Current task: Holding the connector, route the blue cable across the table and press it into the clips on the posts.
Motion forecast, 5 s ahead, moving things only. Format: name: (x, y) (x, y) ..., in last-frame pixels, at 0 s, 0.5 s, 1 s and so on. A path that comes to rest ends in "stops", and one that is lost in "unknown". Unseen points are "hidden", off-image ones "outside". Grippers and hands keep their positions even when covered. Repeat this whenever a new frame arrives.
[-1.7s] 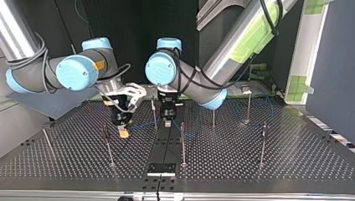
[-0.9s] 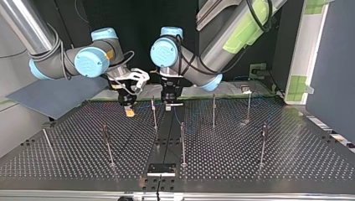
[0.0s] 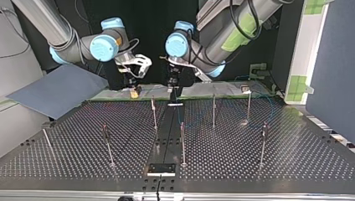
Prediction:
blue cable: (207, 106) (207, 106) (206, 107) (205, 108) (204, 110) (203, 110) (203, 110) (202, 110) stops
robot's left gripper: (170, 91) (166, 97) (166, 104) (171, 108) (172, 119) (171, 116) (170, 110) (164, 106) (157, 93) (144, 86) (142, 86)
robot's right gripper: (137, 91) (132, 89) (127, 95) (124, 98) (119, 104) (117, 104) (116, 104) (115, 104) (114, 104) (108, 106) (106, 106)

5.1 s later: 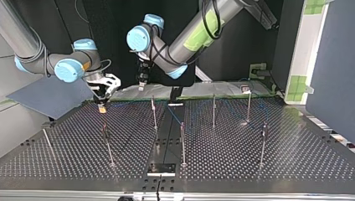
blue cable: (200, 109) (200, 109) (200, 109) (200, 109) (200, 109) (199, 110) (199, 110) (197, 111) (195, 113) (194, 114) (192, 116)
robot's left gripper: (141, 86) (139, 91) (135, 100) (137, 104) (136, 109) (135, 108) (137, 108) (130, 115) (126, 120) (123, 127) (128, 135)
robot's right gripper: (106, 106) (106, 107) (106, 107) (106, 107) (107, 107) (107, 107) (105, 110) (92, 118) (85, 121) (80, 127) (78, 133)

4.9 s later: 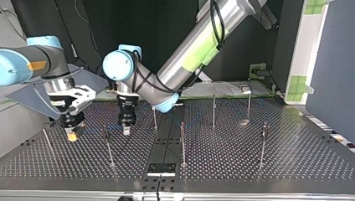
robot's left gripper: (127, 134) (132, 139) (132, 138) (131, 131) (121, 123) (125, 127) (144, 136) (149, 132) (162, 125) (169, 114) (172, 103)

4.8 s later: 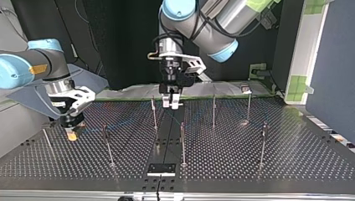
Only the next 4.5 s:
robot's left gripper: (171, 107) (172, 97) (178, 80) (181, 62) (190, 49) stops

